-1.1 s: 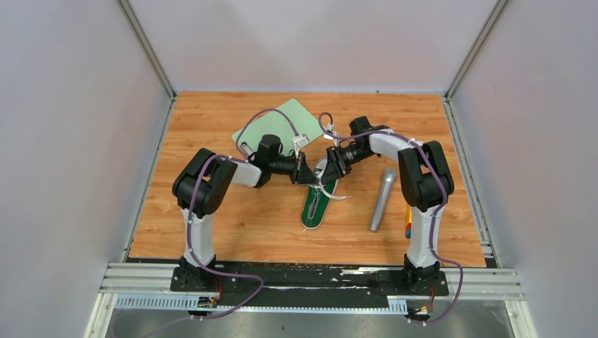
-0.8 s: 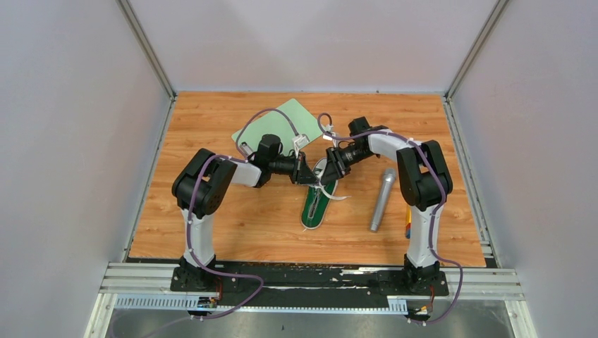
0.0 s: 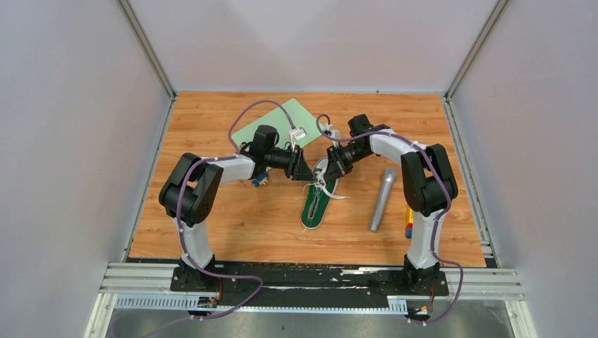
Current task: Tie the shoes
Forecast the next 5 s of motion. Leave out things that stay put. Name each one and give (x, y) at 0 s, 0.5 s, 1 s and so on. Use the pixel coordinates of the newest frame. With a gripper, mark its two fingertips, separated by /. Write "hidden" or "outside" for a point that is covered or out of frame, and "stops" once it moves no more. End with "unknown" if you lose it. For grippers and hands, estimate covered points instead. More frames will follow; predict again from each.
robot's left gripper: (315, 177)/(317, 180) (322, 165)/(326, 166) (328, 169)/(328, 169) (308, 166)/(308, 166) (294, 189)/(295, 189) (334, 172)/(336, 178) (330, 177)/(330, 177) (297, 186)/(297, 186) (292, 191)/(292, 191) (285, 184)/(285, 184) (276, 184)/(277, 184)
robot's right gripper: (324, 182)/(324, 181) (325, 182)/(325, 182) (325, 182)/(325, 182) (331, 181)/(331, 181) (334, 186)/(334, 186) (332, 185)/(332, 185) (331, 186)/(331, 186) (332, 191)/(333, 191) (338, 192)/(338, 191) (342, 191)/(342, 191) (349, 192)/(350, 192)

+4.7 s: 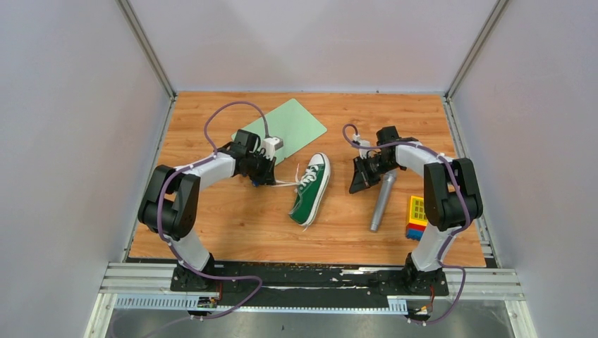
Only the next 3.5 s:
robot's left gripper: (274, 183)/(274, 183) (285, 179)/(290, 182) (290, 177)/(294, 182) (300, 183)/(301, 190) (302, 191)/(302, 191) (295, 191)/(295, 191) (293, 192)/(293, 192) (289, 167)/(297, 184)
robot's right gripper: (349, 192)/(350, 192) (343, 186)/(349, 185) (335, 187)/(342, 192) (324, 181)/(331, 183) (327, 185)/(328, 185) (340, 184)/(340, 184) (340, 187)/(341, 187) (343, 164)/(357, 159)

